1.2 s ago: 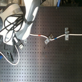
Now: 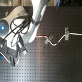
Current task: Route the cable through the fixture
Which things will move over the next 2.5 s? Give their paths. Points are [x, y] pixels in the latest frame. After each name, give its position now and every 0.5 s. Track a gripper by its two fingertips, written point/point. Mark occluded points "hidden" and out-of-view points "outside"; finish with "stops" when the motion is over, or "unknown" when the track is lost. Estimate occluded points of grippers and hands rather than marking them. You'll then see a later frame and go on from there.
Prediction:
white cable with colored tape: [37, 37] [36, 37] [35, 36] [35, 36] [35, 37] [36, 37]
robot gripper: [26, 36]/[26, 38] [25, 36]/[26, 38] [25, 36]/[25, 37] [24, 35]/[23, 37] [24, 36]/[24, 38] [25, 36]/[24, 38]

